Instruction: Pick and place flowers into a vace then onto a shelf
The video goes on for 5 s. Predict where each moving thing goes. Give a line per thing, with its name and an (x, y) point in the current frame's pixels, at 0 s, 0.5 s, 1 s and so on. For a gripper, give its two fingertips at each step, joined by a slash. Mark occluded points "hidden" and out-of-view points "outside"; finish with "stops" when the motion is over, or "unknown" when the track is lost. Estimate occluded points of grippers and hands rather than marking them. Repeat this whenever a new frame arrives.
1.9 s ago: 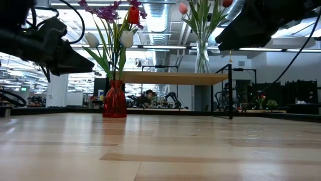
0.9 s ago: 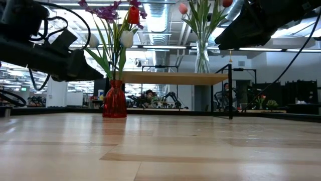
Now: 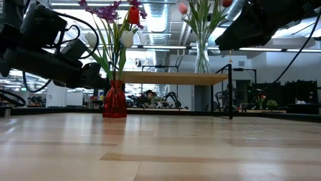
robot's left gripper: (100, 85)/(108, 85) (103, 83)/(111, 84) (105, 85)/(113, 86) (108, 83)/(115, 84) (101, 80)/(108, 81) (91, 72)/(95, 72) (77, 75)/(76, 72) (75, 78)/(71, 75) (75, 79)/(69, 76) stops
robot's right gripper: (217, 42)/(219, 48) (217, 42)/(219, 48) (217, 42)/(220, 48) (218, 40)/(220, 49) (199, 65)/(205, 69) (171, 94)/(171, 94) (144, 96)/(144, 96) (136, 91)/(136, 91) (133, 92)/(133, 92) (137, 89)/(137, 89) (129, 109)/(129, 109)

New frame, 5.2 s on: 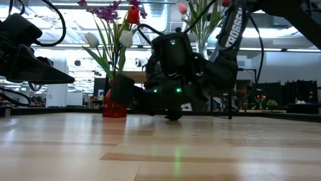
red vase with flowers: (115, 65) (115, 65) (115, 65) (115, 65) (108, 65) (98, 65) (94, 65) (93, 65) (92, 65) (89, 66) (85, 66)
robot's right gripper: (131, 112)/(131, 112) (134, 114)/(134, 114) (136, 113)/(136, 113) (132, 108)/(132, 108) (123, 105)/(123, 105) (112, 102)/(112, 102) (101, 95)/(101, 95) (101, 98)/(101, 98) (117, 101)/(117, 101) (108, 101)/(108, 101) (96, 94)/(96, 94)

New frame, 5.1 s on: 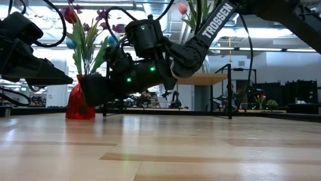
robot's left gripper: (73, 80)/(65, 74) (68, 65)/(61, 61) (51, 80)/(47, 77) (57, 82)/(60, 82) (58, 82)/(60, 82) (62, 86)/(66, 88) (65, 84)/(70, 87) (65, 84)/(71, 86) (66, 82)/(72, 84) (63, 84)/(67, 86) (67, 78)/(73, 78)
robot's right gripper: (94, 94)/(94, 94) (96, 99)/(96, 99) (100, 101)/(100, 101) (102, 107)/(102, 107) (102, 107)/(102, 107) (102, 108)/(102, 108) stops

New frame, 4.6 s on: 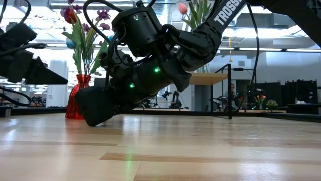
red vase with flowers: (84, 66) (84, 66) (84, 66) (84, 67) (85, 67) (85, 67) (85, 67) (86, 66) (90, 58) (89, 37) (99, 7)
robot's left gripper: (63, 82)/(67, 83) (69, 79)/(75, 79) (74, 83)/(82, 83) (82, 81)/(91, 82) (84, 80)/(94, 80) (84, 80)/(94, 80) (86, 80)/(92, 80) (86, 80)/(92, 80) (92, 72)/(98, 73) (91, 55)/(97, 54) (102, 24)/(107, 20)
robot's right gripper: (103, 110)/(103, 110) (103, 110)/(103, 110) (103, 110)/(103, 110) (103, 110)/(103, 110) (103, 110)/(103, 110) (101, 111)/(101, 111) (101, 111)/(101, 111) (102, 111)/(102, 111) (101, 111)/(101, 111) (119, 113)/(119, 113) (135, 117)/(135, 117)

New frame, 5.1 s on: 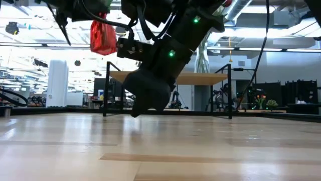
red vase with flowers: (100, 3) (113, 3) (126, 5) (135, 20) (135, 34) (135, 39) stops
robot's left gripper: (104, 20)/(109, 15) (114, 5)/(119, 0) (125, 11)/(130, 7) (134, 31)/(139, 29) (135, 45)/(140, 44) (134, 50)/(139, 49) (134, 52)/(139, 51) (134, 52)/(140, 51) (134, 53)/(140, 52) stops
robot's right gripper: (134, 115)/(134, 115) (134, 115)/(134, 115) (135, 115)/(135, 115) (142, 120)/(142, 120) stops

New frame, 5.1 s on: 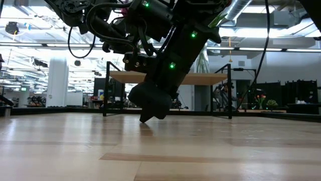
robot's left gripper: (133, 55)/(139, 54) (129, 53)/(135, 53) (126, 53)/(131, 53) (108, 24)/(111, 18) (88, 11)/outside (81, 30)/(73, 18) (81, 37)/(74, 26) (81, 40)/(74, 29) (79, 38)/(70, 29) stops
robot's right gripper: (143, 120)/(143, 120) (142, 120)/(142, 120) (142, 120)/(142, 120) (142, 111)/(142, 111) (141, 74)/(141, 74) outside outside (269, 17)/(269, 17) (254, 49)/(254, 49) (250, 54)/(250, 54) (250, 55)/(250, 55)

